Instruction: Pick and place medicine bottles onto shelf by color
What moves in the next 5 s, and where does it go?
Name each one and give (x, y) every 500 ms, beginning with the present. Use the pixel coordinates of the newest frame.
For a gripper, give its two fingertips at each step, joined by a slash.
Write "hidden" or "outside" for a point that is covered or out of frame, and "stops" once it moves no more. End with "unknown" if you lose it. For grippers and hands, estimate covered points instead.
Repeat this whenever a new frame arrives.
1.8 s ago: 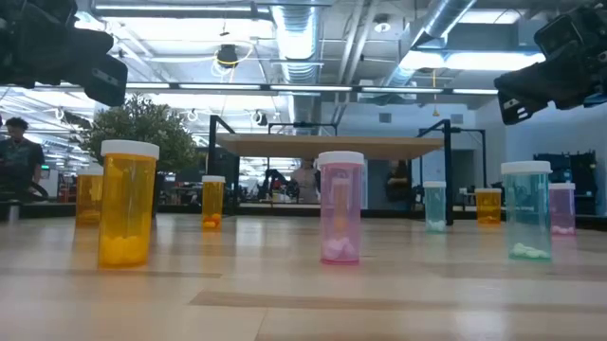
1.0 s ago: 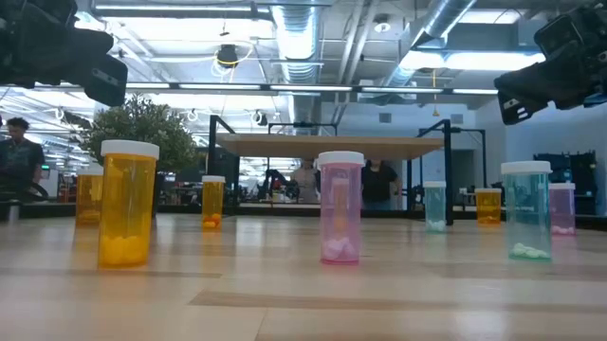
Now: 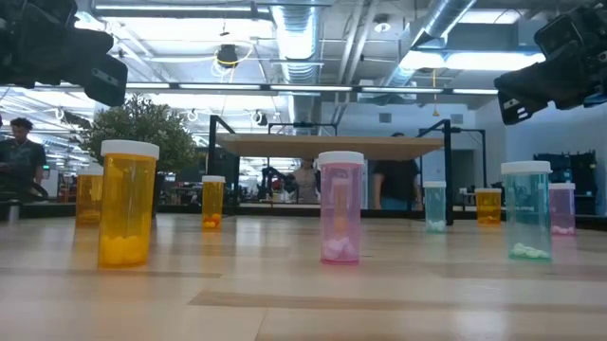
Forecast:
robot's left gripper: (108, 44)/(108, 44) (108, 45)/(108, 45) (108, 44)/(108, 44) (108, 45)/(108, 45) (108, 44)/(108, 44) (108, 45)/(108, 45) (127, 46)/(127, 46) (144, 34)/(144, 34) (154, 44)/(154, 44) (154, 77)/(154, 77) (135, 114)/(134, 112)

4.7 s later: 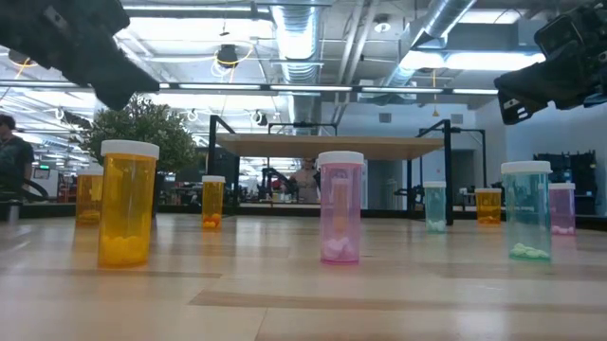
short wide orange pill bottle: (92, 196) (92, 196) (92, 196) (92, 196) (92, 196) (92, 196) (93, 196) (95, 196) (118, 168) (173, 122) (237, 80)
robot's left gripper: (157, 90)/(157, 90) (133, 117)/(130, 109) (144, 122)/(145, 108) (151, 84)/(151, 72) (101, 139)/(94, 137) (80, 160)/(77, 156) (85, 182)/(89, 179) (94, 182)/(98, 179) (108, 163)/(110, 157) (174, 82)/(179, 72) (229, 75)/(236, 69)

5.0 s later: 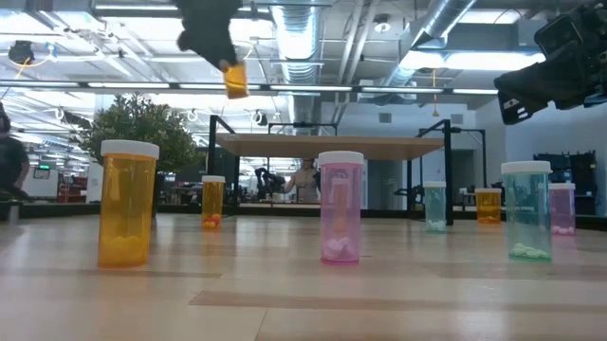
short wide orange pill bottle: (234, 78) (268, 109) (262, 121) (260, 123) (260, 123) (260, 123) (260, 123) (263, 125) stops
robot's left gripper: (226, 73)/(233, 67) (260, 102)/(268, 98) (249, 116)/(257, 112) (251, 117)/(259, 113) (251, 117)/(259, 114) (251, 117)/(259, 113) (251, 117)/(259, 113) (255, 127)/(263, 123) (254, 133)/(262, 129) (243, 123)/(253, 119) (232, 85)/(240, 79)

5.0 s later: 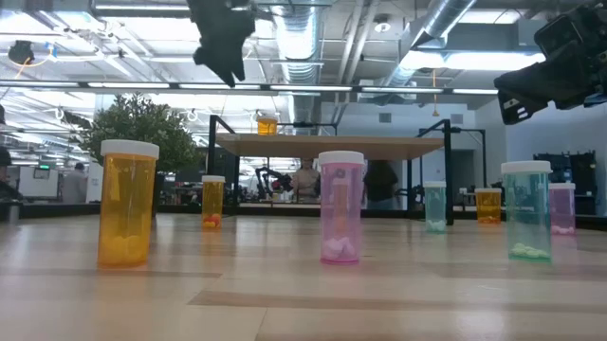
robot's left gripper: (232, 85)/(240, 79) (236, 75)/(240, 61) (231, 66)/(232, 51) (230, 66)/(231, 50) (223, 91)/(226, 75) (211, 123)/(208, 114) (204, 154)/(195, 150) (219, 156)/(212, 153) (217, 167)/(208, 165) (226, 164)/(219, 162) (228, 169)/(223, 166)

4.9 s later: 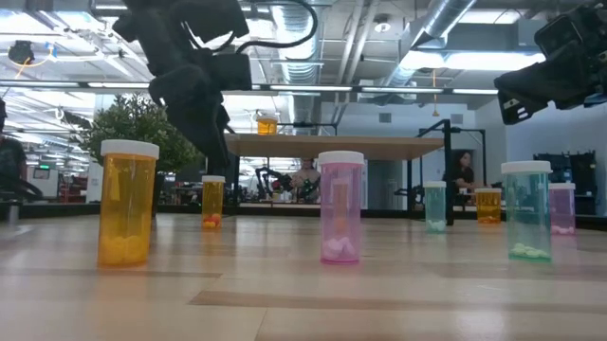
slim orange pill bottle: (212, 203) (212, 203) (212, 203) (212, 203) (212, 203) (218, 195) (242, 162) (268, 119) (267, 113) (261, 120) (260, 123)
robot's left gripper: (228, 169)/(223, 166) (227, 169)/(221, 165) (220, 173)/(213, 170) (226, 177)/(220, 174) (216, 205)/(209, 206) (218, 202)/(214, 202) (246, 162)/(244, 161) (273, 122)/(272, 119) (268, 109)/(268, 106) (260, 116)/(261, 114) (258, 100)/(260, 98)

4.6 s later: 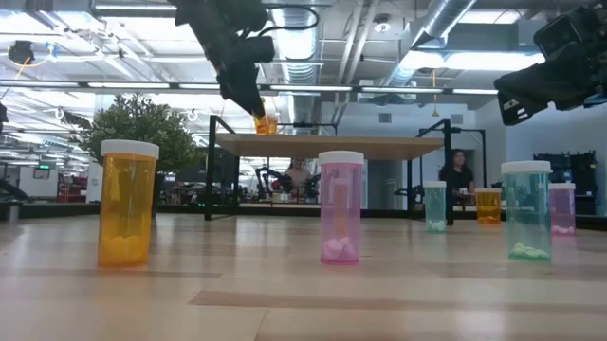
robot's left gripper: (259, 117)/(260, 115) (258, 101)/(260, 99) (257, 116)/(259, 114) (259, 122)/(261, 121) (261, 131)/(264, 129) (262, 128)/(266, 126) (261, 99)/(267, 95) (263, 56)/(267, 45) (251, 19)/(253, 4) (271, 20)/(271, 4) outside

